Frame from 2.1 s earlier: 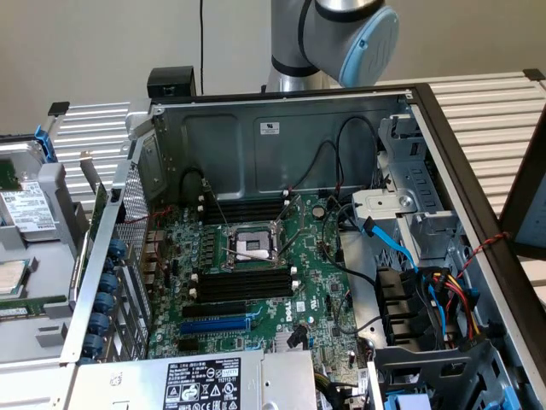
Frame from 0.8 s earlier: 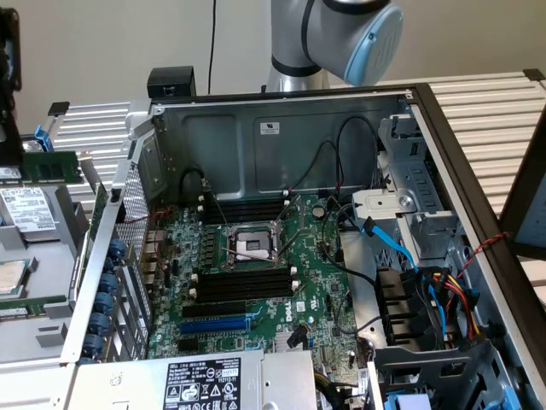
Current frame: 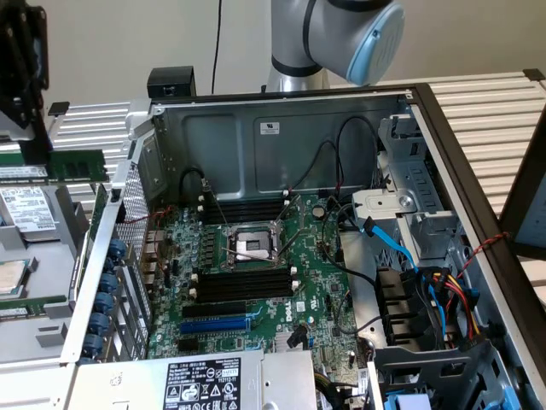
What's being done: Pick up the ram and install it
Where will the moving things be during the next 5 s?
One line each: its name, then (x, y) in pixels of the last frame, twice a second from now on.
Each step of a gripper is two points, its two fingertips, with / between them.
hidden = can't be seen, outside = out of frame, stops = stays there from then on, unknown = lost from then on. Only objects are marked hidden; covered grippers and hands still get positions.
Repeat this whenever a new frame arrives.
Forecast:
green RAM stick: (37, 167) (56, 165) (74, 163) (93, 161) (112, 159) (128, 157) (143, 155) (158, 153) (172, 152) (187, 149) (198, 144)
black robot gripper: (36, 165)/(38, 161) (55, 163)/(58, 158) (75, 160)/(77, 156) (95, 158)/(97, 154) (114, 156)/(116, 151) (131, 154)/(133, 150) (146, 152)/(147, 148) (161, 151)/(162, 147) (176, 150)/(177, 145) (190, 148)/(191, 143) (201, 142)/(202, 138)

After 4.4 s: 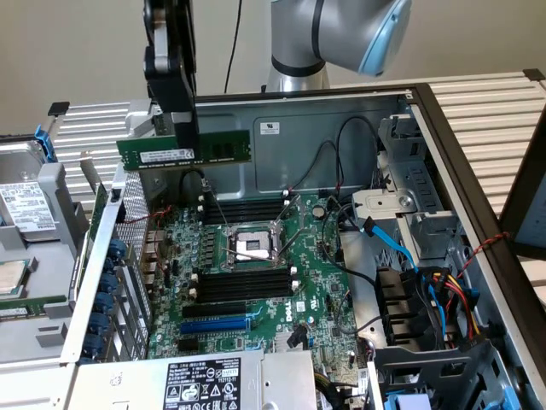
green RAM stick: (184, 150) (196, 145) (207, 139) (215, 134) (222, 130) (229, 125) (236, 120) (239, 118) (239, 118) (240, 120) (240, 126)
black robot gripper: (188, 149)/(189, 144) (199, 143)/(199, 139) (209, 138)/(210, 133) (218, 133)/(218, 128) (225, 128)/(226, 124) (233, 123)/(233, 119) (240, 118)/(240, 114) (243, 116)/(243, 112) (243, 116)/(243, 112) (243, 119)/(243, 114) (243, 124)/(243, 120)

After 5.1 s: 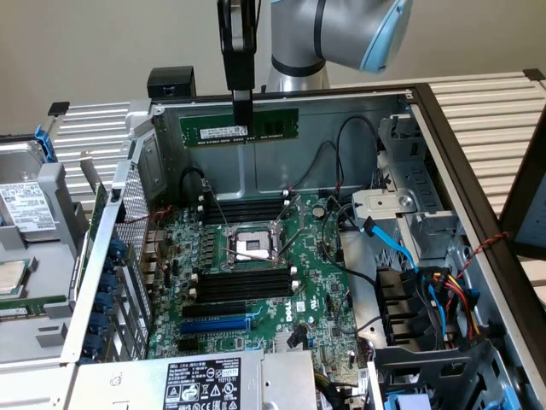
green RAM stick: (240, 127) (238, 135) (237, 142) (236, 149) (235, 156) (234, 164) (234, 172) (234, 180) (234, 188) (234, 195) (235, 202)
black robot gripper: (243, 126)/(243, 121) (241, 133)/(242, 128) (240, 140)/(240, 135) (238, 147)/(239, 142) (236, 154)/(237, 149) (236, 162)/(237, 157) (236, 170)/(237, 165) (236, 178)/(237, 173) (236, 185)/(236, 181) (237, 193)/(237, 188) (238, 200)/(238, 195)

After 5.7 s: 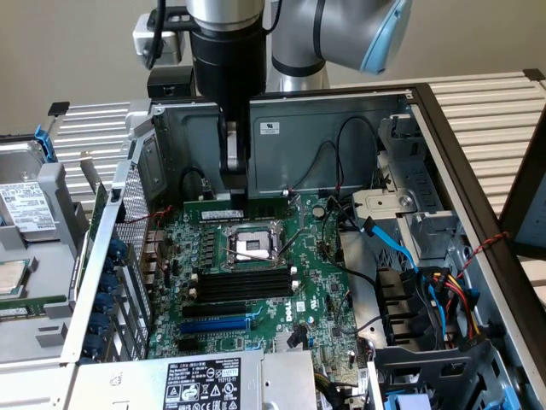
green RAM stick: (236, 211) (237, 218) (240, 223) (244, 226) (245, 234) (245, 242) (246, 249) (244, 256) (243, 261) (244, 267) (244, 269)
black robot gripper: (239, 209)/(239, 205) (240, 217)/(240, 213) (243, 222)/(243, 218) (247, 225)/(247, 220) (248, 233)/(248, 228) (248, 241)/(248, 236) (248, 249)/(248, 244) (246, 255)/(246, 250) (245, 261)/(245, 256) (246, 266)/(246, 262) (246, 268)/(246, 264)

